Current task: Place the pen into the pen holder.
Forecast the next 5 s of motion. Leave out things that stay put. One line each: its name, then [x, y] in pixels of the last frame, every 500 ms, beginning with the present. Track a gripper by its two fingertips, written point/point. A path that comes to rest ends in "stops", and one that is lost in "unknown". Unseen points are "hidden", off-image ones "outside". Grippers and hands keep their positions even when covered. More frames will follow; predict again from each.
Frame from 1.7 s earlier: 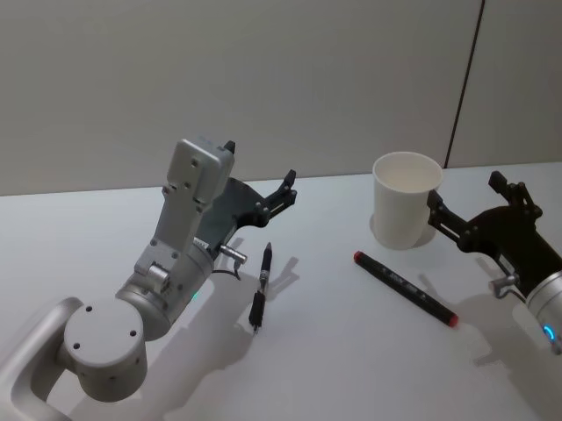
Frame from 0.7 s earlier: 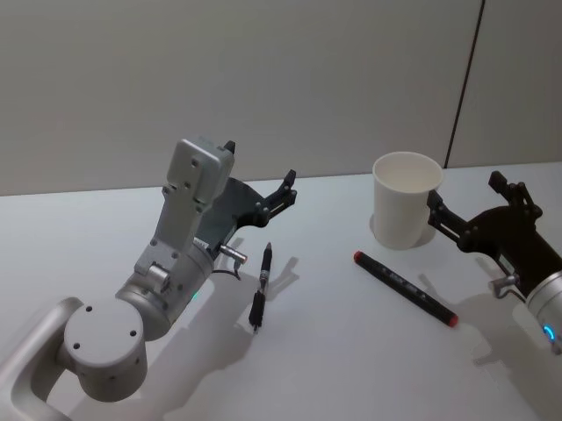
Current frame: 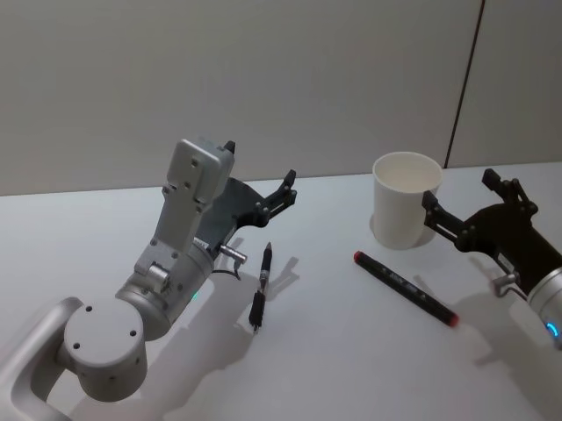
robot's right gripper: [427, 195]/[485, 174] [434, 209]/[492, 183] [446, 232]/[504, 205] [438, 251]/[493, 222] [419, 266]/[470, 235] [405, 275]/[453, 243] [393, 281]/[439, 248] [380, 290]/[424, 258] [374, 296]/[418, 265] [371, 299]/[416, 268] [370, 300]/[415, 270]

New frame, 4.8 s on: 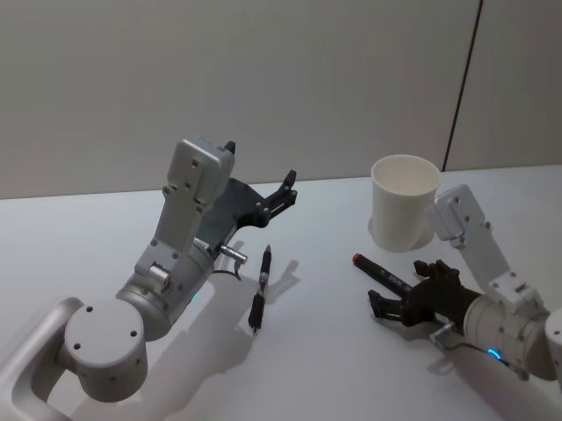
black marker with red ends: [406, 289] [406, 289] [406, 289] [406, 289] [406, 289] [406, 289] [405, 288] [403, 288] [401, 287] [382, 270] [385, 226]
robot's right gripper: [371, 300]/[415, 270] [370, 299]/[414, 270] [372, 296]/[410, 271] [374, 294]/[408, 272] [376, 288]/[407, 271] [380, 284]/[406, 271] [383, 282]/[405, 271] [388, 280]/[401, 273] [386, 276]/[395, 271] [366, 261]/[375, 255] [371, 220]/[381, 214]

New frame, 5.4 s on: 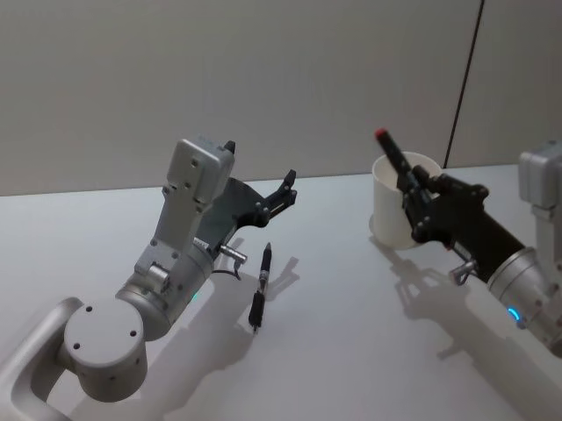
black marker with red ends: [414, 189] [428, 139] [418, 125] [408, 112] [404, 108] [405, 103] [399, 112] [393, 116] [390, 119] hidden [419, 184]
white cup: [406, 200] [406, 200] [406, 200] [406, 200] [406, 200] [406, 200] [406, 200] [406, 200] [406, 200] [410, 193] [412, 190]
robot's right gripper: [403, 176]/[414, 171] [417, 130]/[428, 124] [410, 104]/[421, 99] [396, 103]/[407, 98] [393, 99]/[403, 93] [393, 96]/[404, 90] [387, 103]/[398, 97] [381, 110]/[391, 104] [378, 113]/[388, 107] [366, 118]/[392, 102] [355, 127]/[404, 96]

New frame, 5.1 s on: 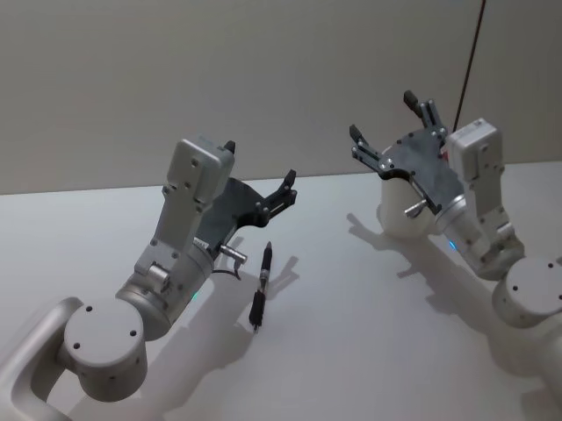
robot's left gripper: [233, 148]/[289, 176] [233, 148]/[289, 176] [233, 148]/[289, 176] [233, 148]/[289, 176] [233, 148]/[289, 176] [233, 148]/[289, 176] [233, 148]/[289, 176] [234, 152]/[291, 180] [231, 177]/[286, 204] [234, 216]/[287, 244] [243, 247]/[296, 275]
robot's right gripper: [353, 127]/[405, 95] [358, 116]/[414, 84] [369, 120]/[426, 90] [399, 141]/[457, 117] [422, 170]/[481, 150] [432, 194]/[492, 175] stops

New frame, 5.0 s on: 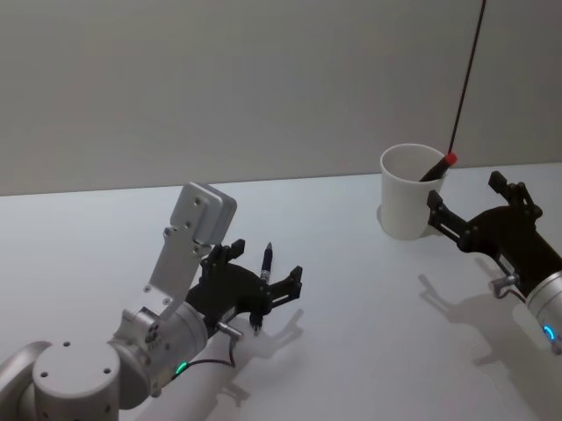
robot's left gripper: [243, 247]/[296, 275] [246, 258]/[299, 282] [236, 264]/[290, 283] [232, 265]/[287, 284] [234, 267]/[290, 286] [233, 272]/[288, 290] [233, 276]/[288, 295] [236, 283]/[291, 301] [236, 288]/[291, 304] [240, 290]/[286, 303] [241, 292]/[283, 303]

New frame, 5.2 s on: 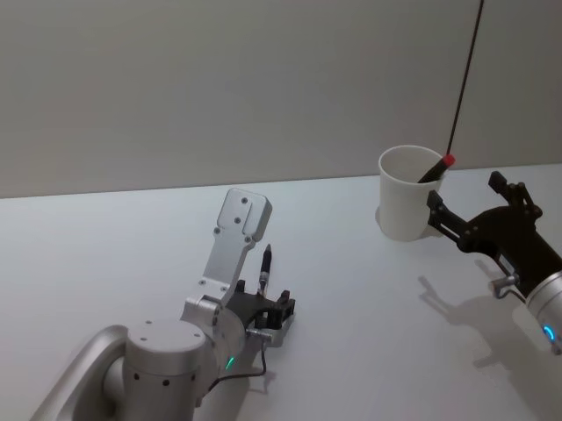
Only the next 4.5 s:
black and silver ballpoint pen: [262, 288] [262, 288] [262, 288] [263, 288] [266, 288] [258, 273] [240, 231] [232, 187] [245, 146] [291, 139]
robot's left gripper: [242, 291]/[282, 303] [245, 291]/[279, 301] [248, 292]/[276, 300] [256, 294]/[270, 299] [258, 295]/[268, 298] [252, 283]/[262, 286] [229, 239]/[239, 241] [219, 193]/[230, 195] [236, 159]/[247, 162] [279, 152]/[290, 156]

